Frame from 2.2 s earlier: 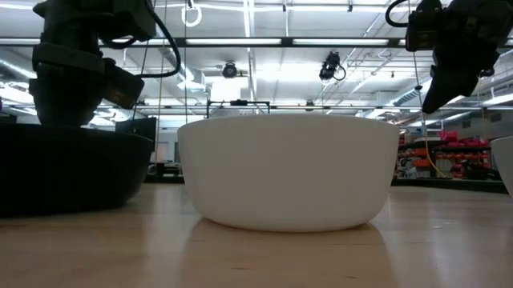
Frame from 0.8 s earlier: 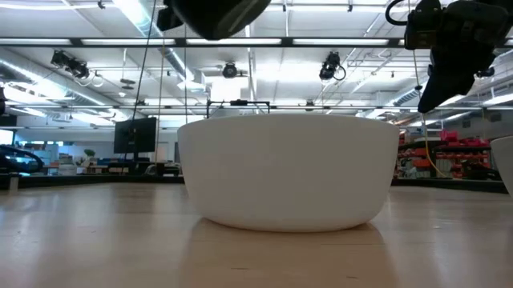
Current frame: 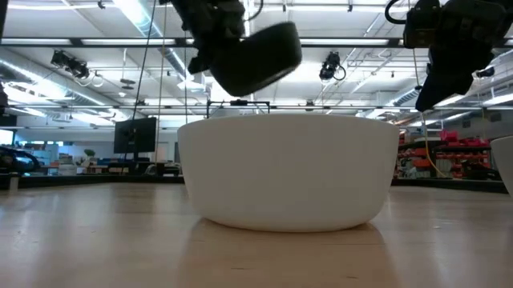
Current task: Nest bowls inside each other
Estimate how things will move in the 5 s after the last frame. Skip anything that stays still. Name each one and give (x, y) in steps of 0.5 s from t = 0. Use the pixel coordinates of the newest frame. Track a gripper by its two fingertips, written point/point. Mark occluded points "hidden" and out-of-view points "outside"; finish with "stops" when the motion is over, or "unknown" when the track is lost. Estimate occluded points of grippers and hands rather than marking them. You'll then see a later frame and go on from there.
black bowl: (256, 60) (271, 90) (275, 90) (270, 93) (263, 96) (249, 100) (234, 103) (232, 102) hidden (234, 132) (234, 132)
robot's left gripper: (236, 78)/(236, 78) (250, 106)/(250, 106) (254, 106)/(255, 106) (248, 109)/(248, 109) (239, 113)/(239, 113) (235, 114)/(235, 114) (207, 119)/(207, 119) (207, 126)/(207, 126) (205, 147)/(206, 146) (227, 119)/(232, 115) (232, 113)/(236, 111)
robot's right gripper: (419, 108)/(419, 111) (404, 105)/(405, 107) (375, 127)/(375, 127) (365, 148)/(365, 148) (348, 157)/(348, 157) (301, 157)/(301, 157) (299, 170)/(299, 170) (308, 160)/(308, 160) (312, 154)/(312, 154) (313, 155)/(313, 155) (300, 101)/(300, 101)

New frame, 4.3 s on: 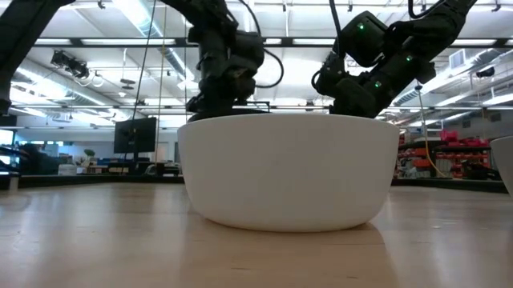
black bowl: (234, 132) (234, 132) (234, 132) (235, 135) (236, 137) (236, 137) (238, 137) (241, 138) stops
robot's left gripper: (220, 131)/(224, 128) (231, 110)/(235, 106) (240, 113)/(243, 112) (236, 115)/(239, 113) (231, 112)/(234, 110) (228, 100)/(229, 98) (206, 128)/(207, 127) (207, 118)/(208, 118) (196, 99)/(197, 99) (169, 107)/(170, 106) (149, 99)/(149, 99)
robot's right gripper: (312, 154)/(312, 154) (309, 137)/(310, 137) (289, 104)/(289, 104) (263, 134)/(263, 134) (267, 104)/(267, 104) (290, 119)/(290, 119) (295, 119)/(295, 119) (297, 120)/(297, 120) (345, 87)/(345, 88) (437, 97)/(437, 98) (501, 106)/(500, 107)

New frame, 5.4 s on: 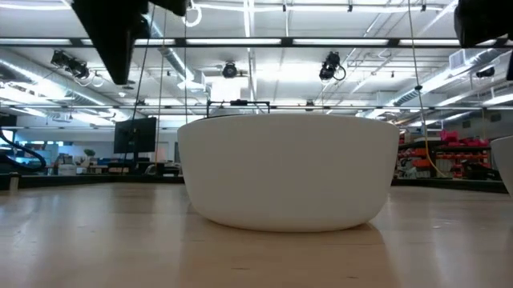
gray bowl: (511, 170) (511, 170) (511, 170) (511, 170) (511, 170) (511, 170) (506, 148) (443, 98) (356, 48) (309, 42) (302, 38)
robot's left gripper: (121, 84)/(120, 83) (109, 74)/(107, 74) (114, 74)/(113, 74) (120, 74)/(119, 74) (126, 73)/(124, 73) (127, 73)/(125, 73) (126, 73)/(126, 73) (132, 73)/(131, 73) (144, 88)/(144, 89) (152, 95)/(152, 95) (169, 110)/(169, 109)
robot's right gripper: outside outside outside outside outside outside outside (453, 111)/(453, 111) (351, 75)/(351, 75) (314, 66)/(314, 66) (308, 64)/(308, 64)

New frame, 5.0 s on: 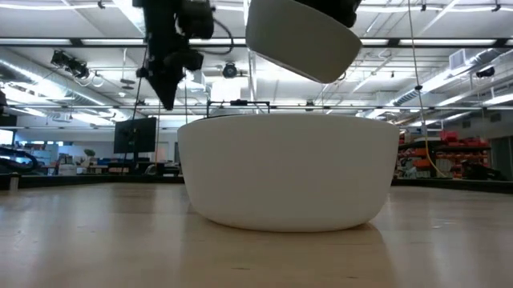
gray bowl: (302, 38) (294, 38) (285, 38) (286, 38) (285, 41) (270, 91) (271, 93) (271, 95) (270, 102) (267, 113) (266, 127)
robot's left gripper: (169, 110)/(169, 109) (151, 156)/(151, 156) (174, 153)/(175, 152) (198, 142)/(199, 142) (214, 135)/(214, 134) (221, 127)/(222, 125) (205, 135)/(206, 134) (204, 135)/(204, 135) stops
robot's right gripper: (308, 64)/(308, 64) (290, 59)/(290, 59) (292, 64)/(292, 64) (293, 64)/(293, 64) (292, 67)/(292, 67) (280, 106)/(280, 106) (275, 110)/(275, 110) (286, 114)/(286, 114) (284, 118)/(284, 118) (281, 128)/(281, 128) (278, 127)/(280, 129)

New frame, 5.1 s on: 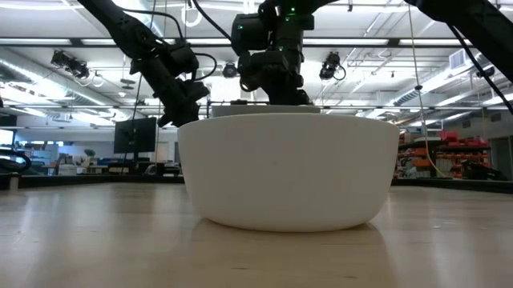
robot's right gripper: (278, 127)/(281, 129) (279, 109)/(282, 111) (279, 101)/(280, 103) (296, 135)/(296, 135) (285, 138)/(285, 139) (291, 154)/(291, 154) (288, 147)/(288, 147) (301, 48)/(302, 49) (347, 43)/(346, 51) (339, 118)/(339, 123) (336, 148)/(336, 151)

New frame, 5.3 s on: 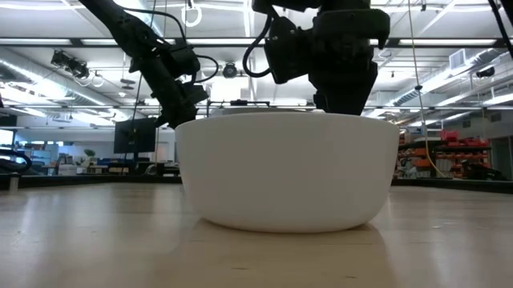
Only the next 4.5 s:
white bowl: (287, 172) (286, 172) (286, 172) (303, 172) (320, 173) (337, 173) (337, 173) (334, 173) stops
robot's right gripper: (344, 148)/(342, 152) (337, 122)/(337, 128) (336, 130)/(335, 136) (348, 155)/(346, 159) (364, 158)/(362, 161) (363, 139)/(362, 143) (352, 136)/(352, 139) (370, 159)/(370, 161) (355, 144)/(356, 147) (363, 138)/(363, 143)

